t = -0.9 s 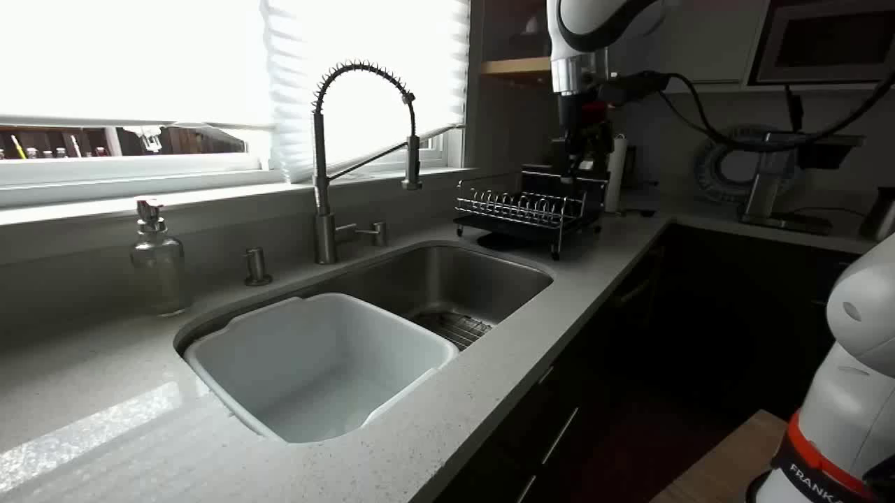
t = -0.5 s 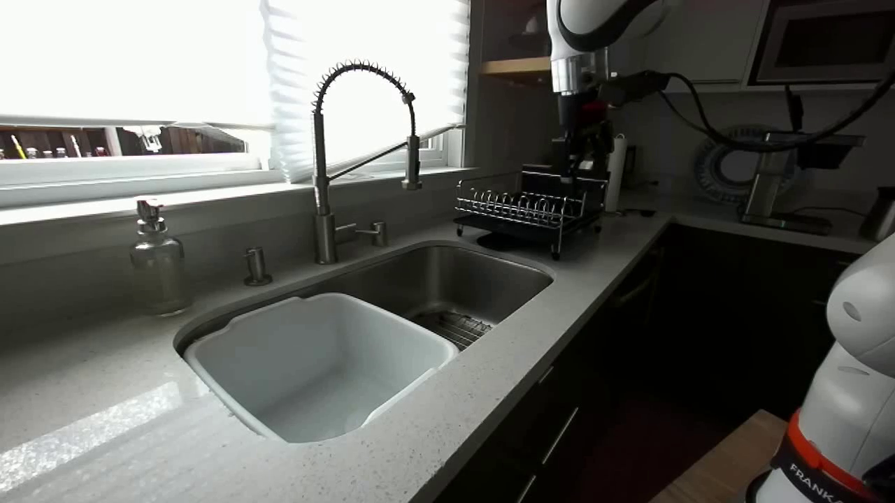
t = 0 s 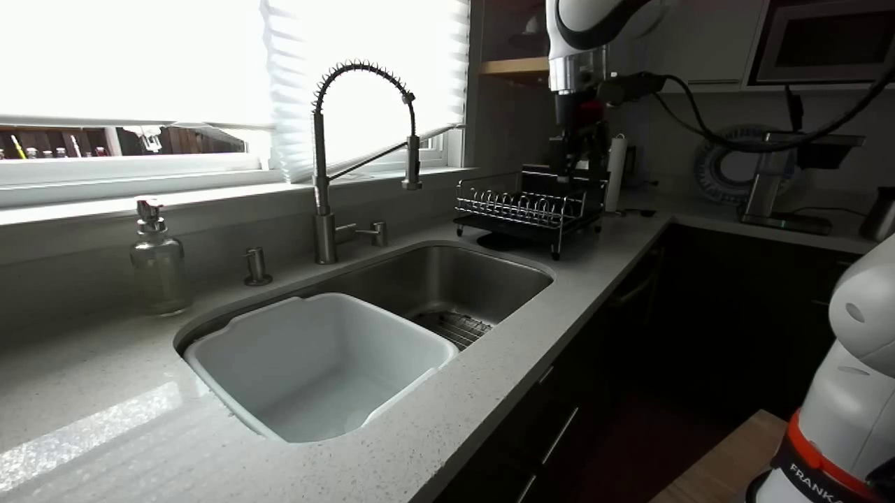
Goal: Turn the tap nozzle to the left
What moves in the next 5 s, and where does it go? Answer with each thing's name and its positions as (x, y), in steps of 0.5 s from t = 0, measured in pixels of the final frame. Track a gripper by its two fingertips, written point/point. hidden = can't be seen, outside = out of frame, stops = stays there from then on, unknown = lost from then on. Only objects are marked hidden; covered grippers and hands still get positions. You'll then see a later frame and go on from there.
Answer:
gripper: (593, 180)/(568, 194) (530, 182)/(514, 187) (486, 175)/(481, 176) (466, 166)/(464, 167) (466, 165)/(464, 166) (440, 150)/(439, 159) (424, 144)/(424, 155) (412, 144)/(413, 154) (409, 149)/(414, 155) (410, 142)/(422, 138) (412, 132)/(429, 116)

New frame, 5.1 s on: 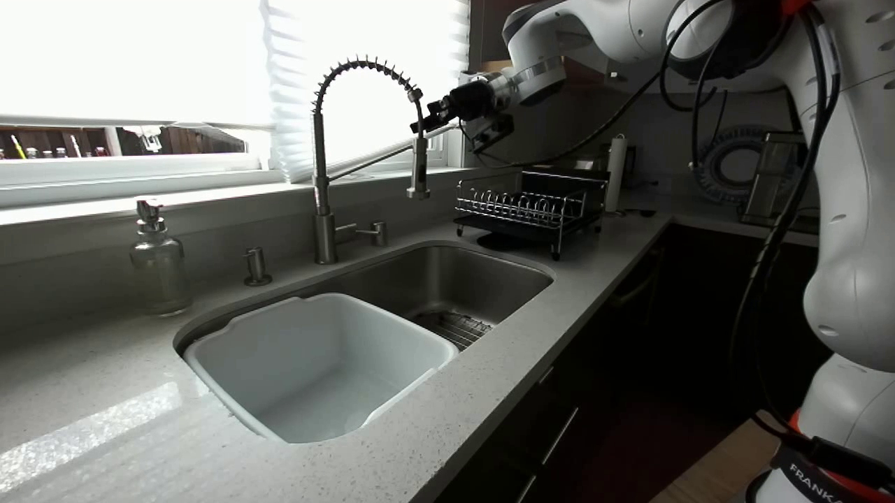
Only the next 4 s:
spring-neck tap spout with nozzle: (371, 133) (369, 133) (365, 133) (358, 133) stops
gripper: (411, 131)/(428, 113) (397, 127)/(407, 103) (383, 126)/(386, 100) (368, 138)/(366, 111) (355, 140)/(352, 114) (381, 131)/(376, 115) (434, 119)/(435, 105) (489, 116)/(486, 104) (507, 113)/(500, 102)

